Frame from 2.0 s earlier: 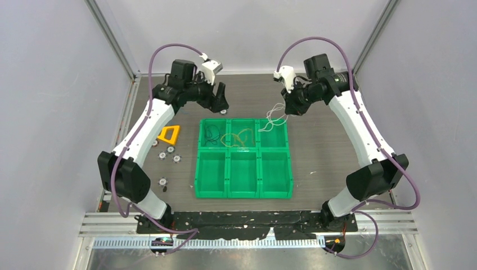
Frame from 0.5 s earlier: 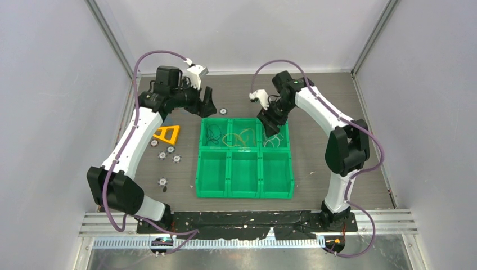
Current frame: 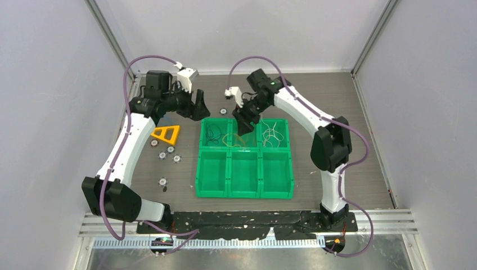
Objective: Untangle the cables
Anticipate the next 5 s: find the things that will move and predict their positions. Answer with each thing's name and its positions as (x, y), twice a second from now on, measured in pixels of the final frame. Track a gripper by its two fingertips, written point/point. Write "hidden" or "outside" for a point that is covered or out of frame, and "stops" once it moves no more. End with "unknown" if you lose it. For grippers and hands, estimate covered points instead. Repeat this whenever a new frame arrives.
robot's left gripper: (196, 107)/(210, 113) (196, 108)/(209, 114) (195, 107)/(209, 113) (193, 106)/(207, 111) (194, 109)/(208, 113) (195, 110)/(208, 114) (194, 107)/(208, 112) (195, 108)/(208, 112) (191, 108)/(204, 112) (188, 112)/(201, 115) (177, 112)/(193, 114)
robot's right gripper: (239, 135)/(242, 126) (256, 117)/(262, 112) (258, 116)/(266, 113) (260, 114)/(260, 114) (273, 112)/(273, 112) (269, 130)/(275, 126) (255, 125)/(261, 117) (234, 139)/(237, 131) (235, 137)/(235, 136) (250, 137)/(250, 137) (250, 134)/(250, 134)

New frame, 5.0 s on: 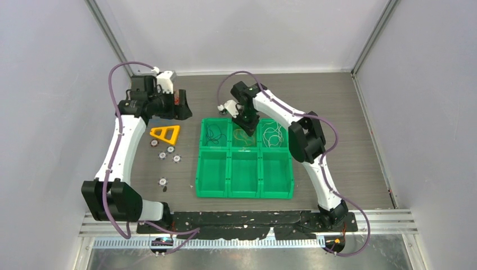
yellow cable: (171, 101) (171, 101) (171, 101) (178, 92) (190, 82) (209, 78) (240, 85) (252, 86) (258, 88) (262, 90) (263, 91)
red cable: (174, 100) (174, 100) (174, 99) (179, 86) (194, 78) (215, 75) (246, 82) (282, 86) (283, 83) (271, 79) (267, 78)
blue cable: (162, 114) (162, 114) (164, 110) (183, 87) (196, 78) (206, 68) (213, 54) (220, 88) (232, 94) (245, 87) (249, 85)
dark brown cable: hidden hidden (166, 96) (179, 71) (193, 63) (201, 53) (198, 42) (216, 83) (231, 97) (244, 100) (248, 101)
robot's left gripper: (174, 112)/(191, 113) (141, 106)/(159, 102) (160, 109)/(161, 108) (195, 39)/(195, 40) (215, 45)/(215, 45) (208, 30)/(208, 30) (183, 7)/(184, 7) (148, 11)/(148, 11) (165, 57)/(178, 54) (229, 66)/(239, 76) (260, 67)/(268, 86)
robot's right gripper: (250, 136)/(250, 135) (246, 130)/(255, 117) (257, 106)/(270, 92) (234, 79)/(245, 66) (199, 57)/(211, 39) (214, 60)/(216, 58) (248, 58)/(248, 57) (288, 64)/(288, 63) (283, 64)/(283, 63) (268, 48)/(268, 48) (260, 53)/(260, 53)

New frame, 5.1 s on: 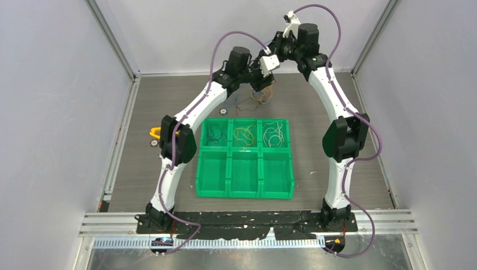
yellow cable: (263, 91) (261, 96) (240, 96) (235, 99) (240, 96) (245, 92) (239, 91) (229, 92) stops
red cable: (267, 78) (248, 92) (227, 71) (228, 67) (240, 65) (251, 62) (271, 50) (295, 34) (305, 44) (298, 120) (284, 160)
blue cable: (250, 85) (257, 84) (247, 92) (244, 100) stops
dark brown cable: (248, 101) (247, 102) (230, 105) (222, 109) stops
robot's left gripper: (266, 71)/(271, 83) (245, 62)/(245, 62) (221, 22)/(221, 22) (227, 22)/(227, 22) (234, 25)/(234, 26) (205, 53)/(217, 57) (241, 63)/(249, 75) (218, 73)/(219, 73) (212, 76)/(212, 76) (213, 78)/(214, 78) (214, 82)/(214, 82)
robot's right gripper: (259, 54)/(259, 54) (286, 51)/(287, 51) (289, 90)/(301, 86) (266, 83)/(278, 72) (220, 78)/(225, 69) (240, 61)/(241, 61) (247, 44)/(247, 44) (280, 20)/(280, 20) (290, 33)/(290, 32) (280, 118)/(280, 118) (268, 162)/(269, 153)

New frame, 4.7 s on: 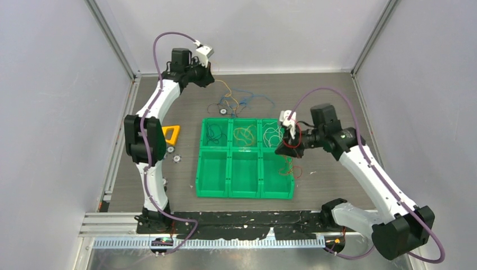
yellow cable: (227, 92) (227, 92) (226, 90) (225, 85) (222, 67) (218, 51) (214, 54) (213, 59) (215, 53) (197, 32) (208, 50)
red cable: (291, 155) (277, 165) (274, 170) stops
blue cable: (244, 101) (244, 101) (244, 101) (244, 100) (240, 101) (232, 103) (232, 104) (231, 104) (230, 102) (238, 103) (239, 104)
dark brown cable: (224, 109) (224, 109) (224, 109) (224, 109) (219, 108) (212, 108) (211, 110) (213, 111) (218, 108) stops
robot's left gripper: (214, 79)/(214, 80) (213, 80)/(213, 80) (214, 79)/(215, 79) (216, 86)/(216, 86) (220, 45)/(220, 45) (225, 29)/(226, 29) (215, 25)/(215, 25) (217, 17)/(218, 17) (218, 4)/(219, 4) outside outside
robot's right gripper: (276, 151)/(276, 150) (271, 170)/(275, 150) (277, 163)/(281, 140) (288, 167)/(290, 149) (251, 99)/(263, 85) (213, 80)/(223, 67) (236, 75)/(248, 66) (209, 76)/(219, 63) (215, 81)/(223, 75) (247, 79)/(255, 73) (244, 84)/(255, 72)

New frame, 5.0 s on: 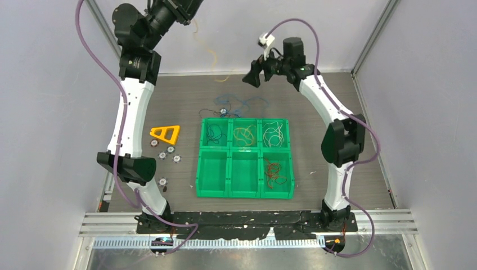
yellow cable: (209, 52) (221, 63) (233, 93) (242, 120) (238, 127) (240, 120) (242, 123) (243, 131) stops
robot's left gripper: outside (225, 9)/(226, 10) (228, 27)/(228, 27) (234, 111)/(234, 111) (235, 124)/(235, 125) (242, 116)/(242, 116) (240, 120)/(241, 121) (246, 133)/(247, 133) (257, 134)/(258, 133) (245, 139)/(248, 138) (235, 133)/(245, 134)
robot's right gripper: (242, 80)/(253, 68) (218, 57)/(228, 40) (208, 73)/(208, 73) (234, 121)/(234, 121) (228, 116)/(228, 116) (231, 103)/(232, 103) (241, 123)/(249, 114) (256, 123)/(264, 114) (264, 111)/(273, 106) (261, 114)/(268, 110) (251, 111)/(257, 106)

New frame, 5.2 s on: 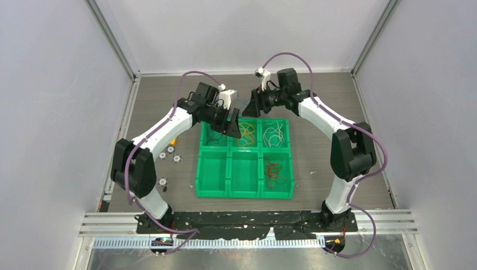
blue cable: (239, 104) (239, 104) (239, 104) (239, 104) (239, 104) (239, 104) (239, 104) (246, 83) (263, 62) (274, 69) (268, 61)
dark brown cable: hidden hidden hidden hidden (219, 112) (219, 112) (219, 112) (238, 91) (269, 67) (276, 72) (259, 72)
robot's left gripper: (230, 132)/(241, 136) (241, 137)/(242, 137) (252, 131)/(254, 133) (235, 109)/(244, 119) (188, 99)/(203, 107) (179, 109)/(196, 116) (176, 108)/(193, 116) (174, 105)/(194, 114) (186, 80)/(205, 90) (227, 64)/(240, 80) (264, 37)/(279, 50)
robot's right gripper: (242, 115)/(249, 110) (241, 117)/(247, 112) (257, 114)/(263, 110) (258, 118)/(264, 112) (244, 97)/(255, 87) (227, 105)/(237, 92) (225, 103)/(227, 100) (234, 78)/(234, 78) outside outside (270, 4)/(271, 4)

